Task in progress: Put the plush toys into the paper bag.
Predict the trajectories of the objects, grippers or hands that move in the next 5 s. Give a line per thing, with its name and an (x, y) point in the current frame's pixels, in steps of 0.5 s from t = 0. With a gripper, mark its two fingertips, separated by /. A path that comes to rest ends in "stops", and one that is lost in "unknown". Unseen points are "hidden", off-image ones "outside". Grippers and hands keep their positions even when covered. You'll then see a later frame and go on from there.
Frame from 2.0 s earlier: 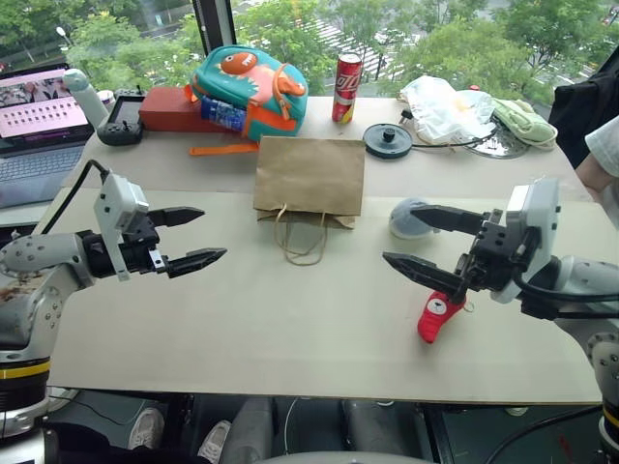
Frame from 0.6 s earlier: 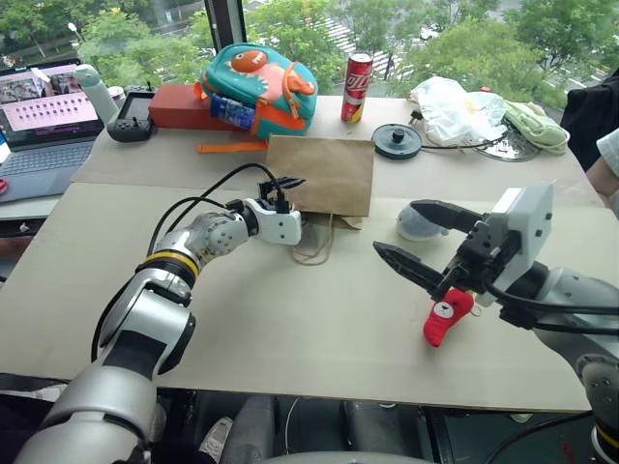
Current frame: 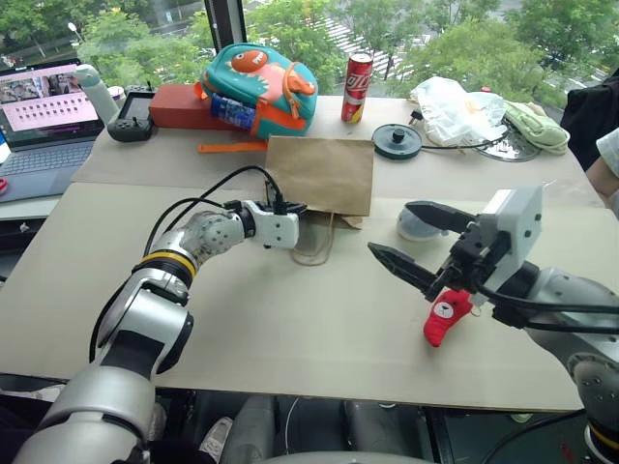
brown paper bag: (318, 181) (314, 190) (305, 193) (307, 191) (309, 193) (305, 187) (303, 185) (306, 189) stops
blue-grey plush whale: (422, 219) (422, 219) (413, 218) (413, 218) (413, 218) (413, 218) (413, 218) (413, 218) (413, 218) (410, 218) (412, 211)
left gripper: (308, 206)/(306, 210) (301, 200)/(300, 204) (296, 176)/(296, 180) (296, 182)/(296, 186) (305, 178)/(305, 182) (299, 146)/(298, 150) (297, 141)/(296, 145) (298, 148)/(297, 152) (297, 141)/(296, 144) (297, 141)/(296, 144) (298, 149)/(297, 152)
right gripper: (404, 204)/(367, 244) (407, 200)/(369, 239) (392, 213)/(356, 242) (338, 220)/(335, 223) (311, 215)/(307, 219) (309, 218)/(304, 224) (319, 210)/(314, 215) (336, 193)/(332, 196) (412, 201)/(406, 206) (410, 201)/(389, 218) (411, 201)/(399, 215)

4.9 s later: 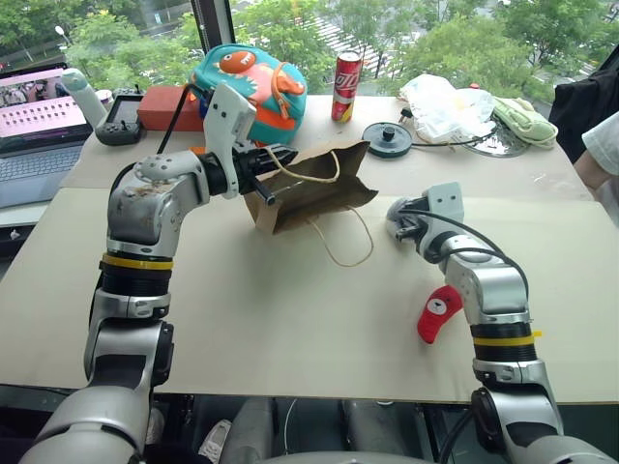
blue-grey plush whale: (410, 218) (419, 183) (334, 198) (305, 188) (292, 191) (289, 198) stops
red plush carrot: (442, 306) (442, 306) (442, 306) hidden (442, 306) (442, 306) (426, 270) (411, 233) (387, 206) (347, 196) (319, 195)
left gripper: (298, 150)/(297, 153) (300, 147)/(298, 151) (303, 142)/(301, 146) (306, 142)/(304, 146) (307, 142)/(305, 146) (309, 160)/(309, 164) (311, 159)/(311, 163) stops
right gripper: (407, 207)/(395, 221) (428, 176)/(417, 189) (343, 188)/(330, 202) (310, 174)/(294, 188) (347, 148)/(318, 174) (464, 246)/(433, 263) (442, 229)/(418, 243) (421, 211)/(403, 222) (392, 201)/(379, 210) (348, 190)/(337, 199) (332, 175)/(318, 189)

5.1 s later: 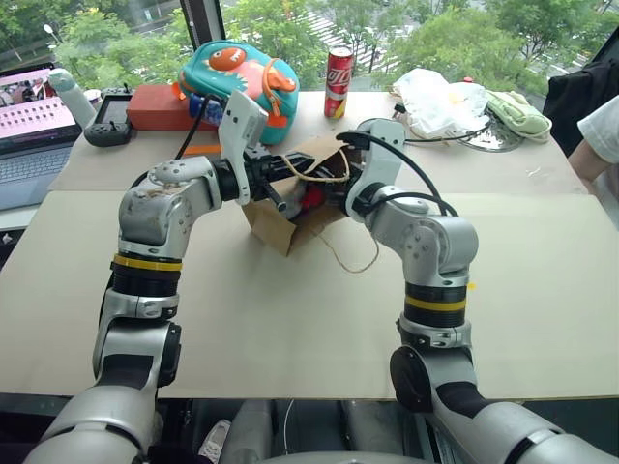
brown paper bag: (307, 194) (310, 193) (309, 193) (309, 193) (311, 188) (313, 215) (319, 218) stops
blue-grey plush whale: (289, 201) (292, 200) (291, 201) (291, 201) (303, 196) (315, 223) (316, 227) (317, 227) (321, 227) (319, 227) hidden
red plush carrot: (314, 195) (315, 196) (315, 195) (315, 195) (326, 190) (316, 207) (317, 210) (320, 210) (325, 210) (322, 210) hidden
left gripper: (314, 158)/(314, 161) (315, 156)/(315, 160) (315, 156)/(315, 160) (315, 156)/(315, 160) (320, 150)/(321, 155) (300, 163)/(302, 168) (302, 176)/(309, 181) (293, 157)/(305, 160) (249, 214)/(262, 227) (259, 218)/(274, 239) (275, 234)/(292, 261)
right gripper: (330, 172)/(315, 188) (351, 174)/(313, 198) (339, 238)/(309, 261) (332, 248)/(327, 253) (347, 208)/(343, 211) (338, 200)/(334, 204) (337, 210)/(309, 230) (368, 153)/(325, 186) (407, 185)/(387, 218) (349, 257)/(345, 261) (310, 220)/(307, 223)

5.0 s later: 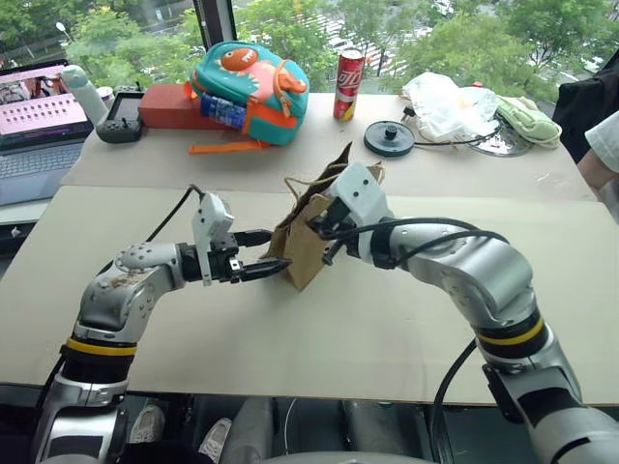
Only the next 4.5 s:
brown paper bag: (319, 220) (317, 220) (320, 222) (323, 219) (320, 225) (310, 252) (300, 290) (299, 293) (299, 296) (299, 298)
left gripper: (275, 234)/(292, 261) (278, 228)/(297, 253) (289, 227)/(305, 242) (295, 233)/(300, 235) (289, 236)/(293, 238) (268, 254)/(272, 257) (251, 279)/(255, 283) (237, 258)/(236, 276) (222, 236)/(216, 269) (209, 224)/(199, 268)
right gripper: (310, 220)/(307, 223) (305, 219)/(301, 222) (303, 221)/(299, 224) (306, 223)/(302, 226) (329, 227)/(325, 230) (375, 231)/(372, 234) (421, 229)/(420, 232) (421, 236)/(420, 239) (421, 244)/(420, 246) (420, 251)/(419, 255)

